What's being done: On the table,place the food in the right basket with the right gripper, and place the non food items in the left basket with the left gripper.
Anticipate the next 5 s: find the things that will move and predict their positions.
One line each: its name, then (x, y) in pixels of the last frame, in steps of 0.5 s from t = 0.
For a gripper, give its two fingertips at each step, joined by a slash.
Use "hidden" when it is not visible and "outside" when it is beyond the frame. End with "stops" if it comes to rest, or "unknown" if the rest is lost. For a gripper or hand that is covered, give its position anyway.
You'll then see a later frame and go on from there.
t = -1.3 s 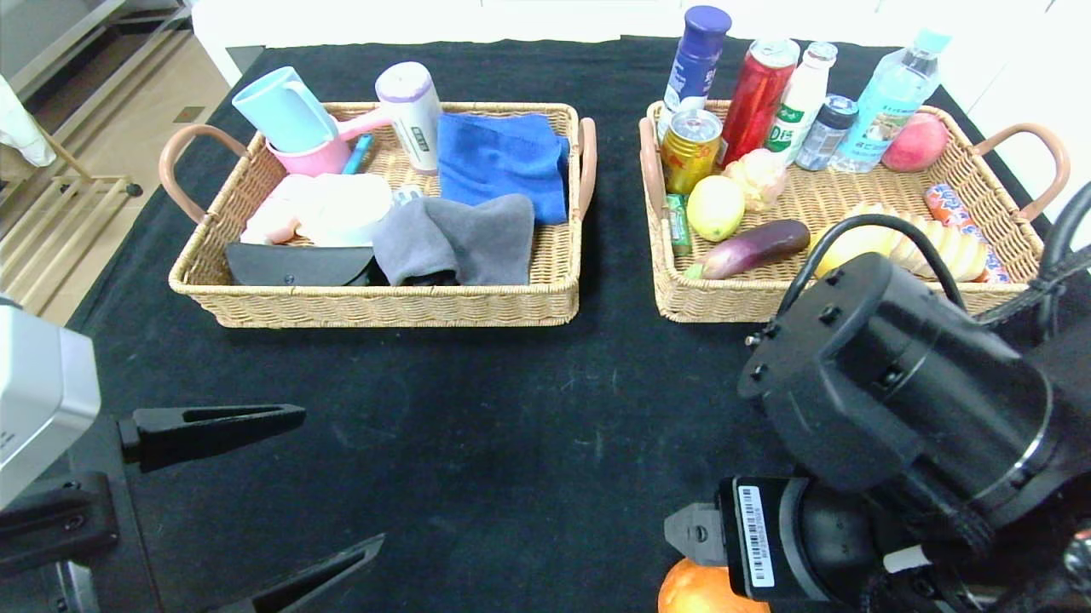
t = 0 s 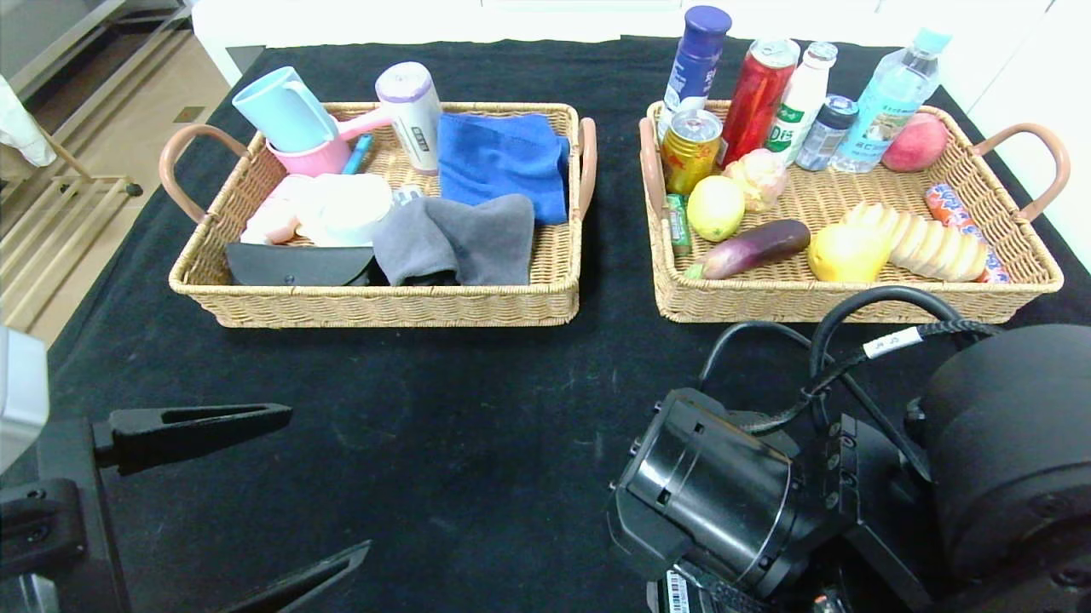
orange: hidden hidden hidden hidden hidden (835, 279) (837, 226) (831, 194) (816, 204) stops
robot's left gripper: (285, 419)/(354, 555) (285, 421)/(354, 557) (288, 423)/(355, 561) (292, 426)/(360, 563) (297, 429)/(364, 564) (304, 432)/(372, 565) (306, 434)/(373, 566) (306, 434)/(373, 567) (306, 436)/(373, 569) (305, 435)/(371, 568) (278, 417)/(355, 539)
robot's right gripper: (660, 596)/(751, 600) (663, 597)/(750, 601) (666, 598)/(752, 602) (699, 572)/(790, 569) (763, 425)/(845, 419) (795, 263)/(869, 268) (829, 175)/(899, 186) (800, 173)/(863, 183) (784, 188)/(856, 198) (780, 180)/(865, 191) (815, 211)/(919, 213)

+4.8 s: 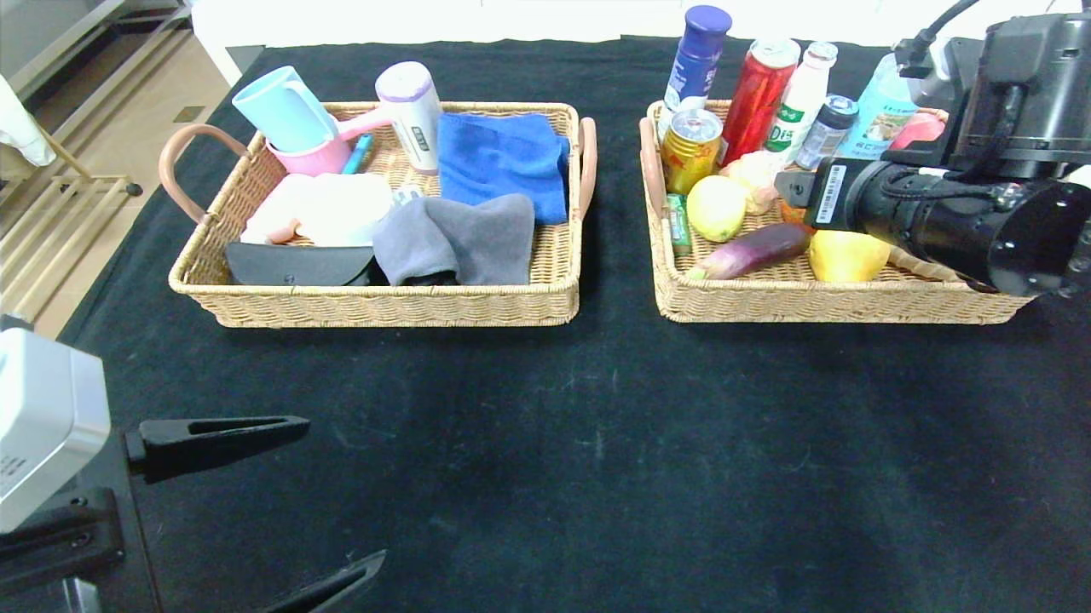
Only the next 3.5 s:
robot's left gripper: (301, 428)/(370, 560) (174, 410)/(271, 513) outside outside outside outside outside outside
robot's right gripper: (789, 183)/(884, 191) (916, 293)/(1037, 277) outside outside outside outside outside outside

